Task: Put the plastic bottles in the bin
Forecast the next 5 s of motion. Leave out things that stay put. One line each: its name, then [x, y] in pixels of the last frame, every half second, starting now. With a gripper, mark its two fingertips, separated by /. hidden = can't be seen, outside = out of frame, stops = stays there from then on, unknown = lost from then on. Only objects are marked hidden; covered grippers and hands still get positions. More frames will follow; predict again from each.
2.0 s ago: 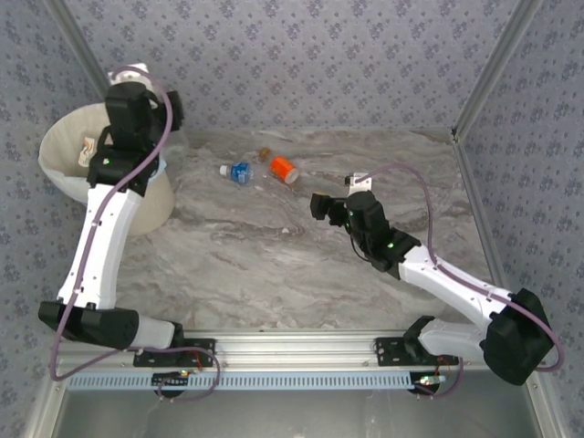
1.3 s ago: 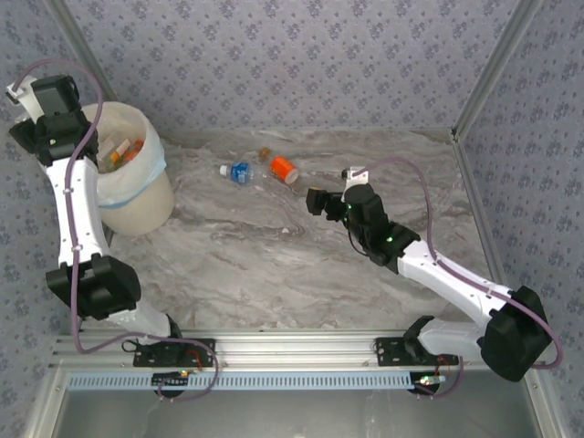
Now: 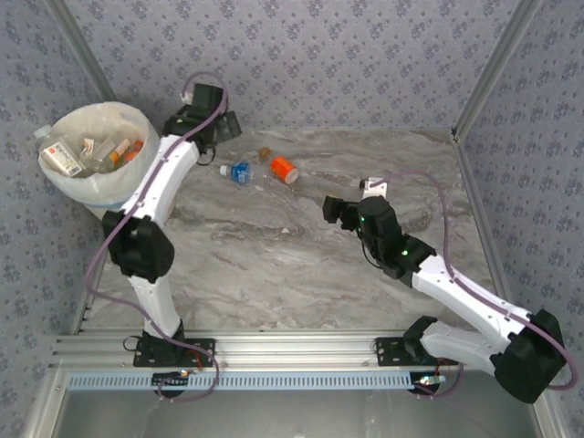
clear bottle with blue label: [245, 174] [245, 174] [245, 174] [247, 176] [233, 163] [219, 150] [167, 133] [139, 125] [120, 120] stops
robot's left gripper: [196, 138]/[228, 126] [223, 168]/[245, 150] [231, 180]/[250, 161] [239, 185]/[253, 175] [237, 183]/[253, 177] [219, 153]/[238, 149] [163, 137]/[185, 131] [70, 124]/[91, 109] [75, 129]/[103, 101] [178, 120]/[207, 103] [243, 154]/[270, 141]
robot's right gripper: [332, 197]/[365, 200] [347, 204]/[380, 210] [358, 209]/[391, 216] [360, 211]/[393, 218] [359, 210]/[392, 217] [331, 208]/[362, 205] [293, 212]/[320, 196] [289, 210]/[316, 193] [290, 208]/[318, 191] [298, 204]/[328, 190] [311, 203]/[343, 193]

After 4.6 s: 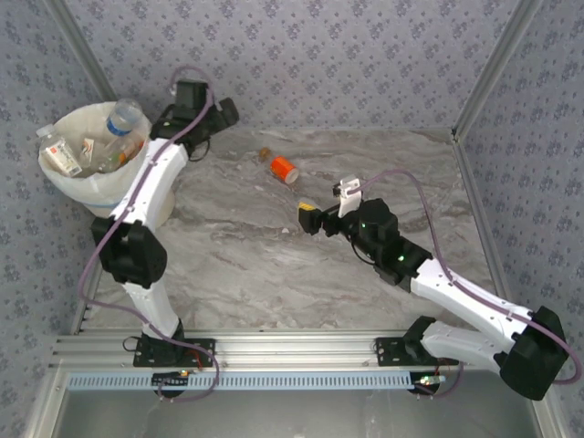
bottle with orange label: [279, 165] [279, 165] [279, 165] [280, 164] [279, 165] [260, 147] [210, 111] [150, 101] [99, 132] [92, 151] [94, 154]
robot's left gripper: [197, 126]/[227, 111] [250, 158]/[276, 145] [271, 170]/[296, 159] [270, 172]/[289, 167] [272, 175]/[287, 173] [263, 161]/[280, 160] [185, 102]/[204, 96] [151, 106]/[169, 98] [95, 138]/[111, 124] [78, 163]/[101, 138] [99, 146]/[131, 123]
robot's right gripper: [302, 204]/[333, 190] [312, 204]/[344, 194] [319, 206]/[352, 197] [327, 208]/[360, 200] [327, 208]/[360, 201] [323, 208]/[356, 201] [312, 208]/[344, 200] [313, 206]/[344, 198] [314, 206]/[345, 198] [314, 206]/[345, 198] [319, 202]/[352, 197]

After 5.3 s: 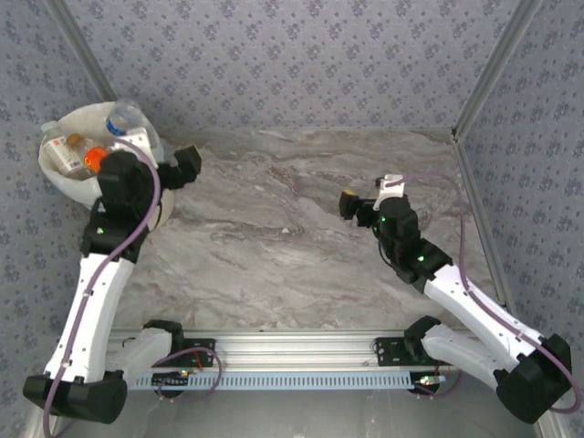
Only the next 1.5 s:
robot's left gripper: [155, 156]/[190, 147] [158, 216]/[191, 209] [164, 218]/[195, 214] [159, 215]/[190, 209]
robot's right gripper: [348, 191]/[383, 192] [401, 208]/[435, 218] [395, 218]/[426, 223] [388, 213]/[419, 215]

